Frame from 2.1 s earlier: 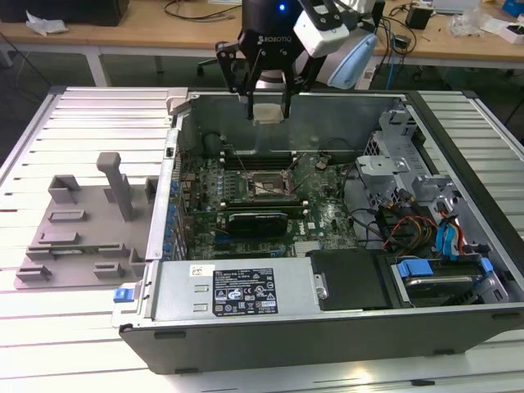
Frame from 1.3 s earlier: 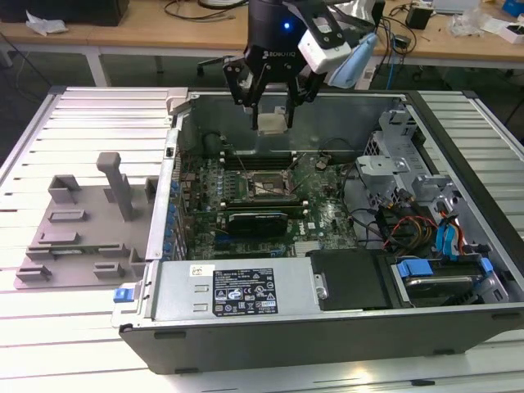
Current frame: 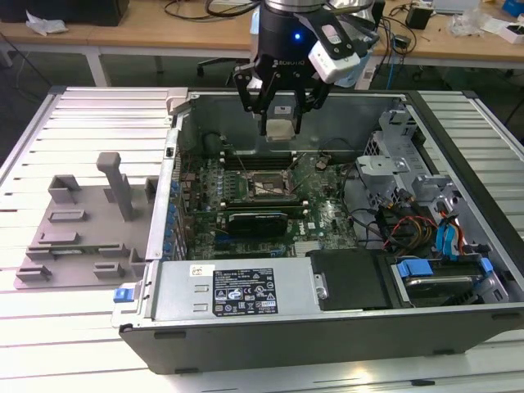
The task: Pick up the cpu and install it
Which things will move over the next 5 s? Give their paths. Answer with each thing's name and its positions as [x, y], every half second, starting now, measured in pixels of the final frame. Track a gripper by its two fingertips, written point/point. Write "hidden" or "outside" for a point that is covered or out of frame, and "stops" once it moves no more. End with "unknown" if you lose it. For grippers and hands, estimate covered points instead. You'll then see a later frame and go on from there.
silver square CPU: [280, 129] [282, 131] [283, 135] [285, 140] [284, 143] [283, 147] [283, 149] stops
gripper: [291, 135]/[264, 137] [294, 137]/[266, 138] [295, 138]/[268, 140] [297, 143]/[270, 144] [296, 148]/[270, 150] [295, 152]/[269, 153] [295, 153]/[269, 155] stops

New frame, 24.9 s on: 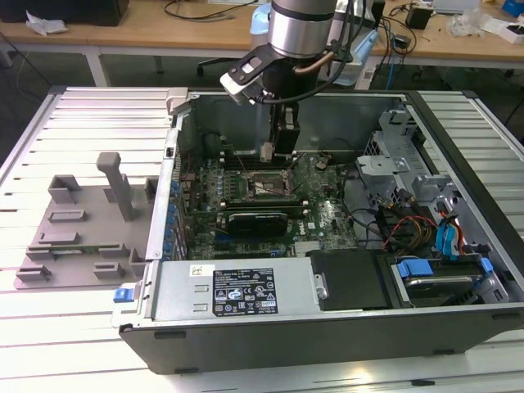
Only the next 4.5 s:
silver square CPU: [273, 152] [273, 154] [273, 156] [273, 157] [272, 159] [272, 161] [272, 162] [271, 165] [269, 180] [268, 182]
gripper: [276, 167]/[274, 149] [276, 168]/[274, 151] [276, 170]/[274, 152] [276, 171]/[274, 153] [276, 172]/[274, 155] [275, 175]/[273, 158] [275, 174]/[272, 157] [275, 174]/[272, 157] [271, 191]/[268, 174] [270, 194]/[267, 177]

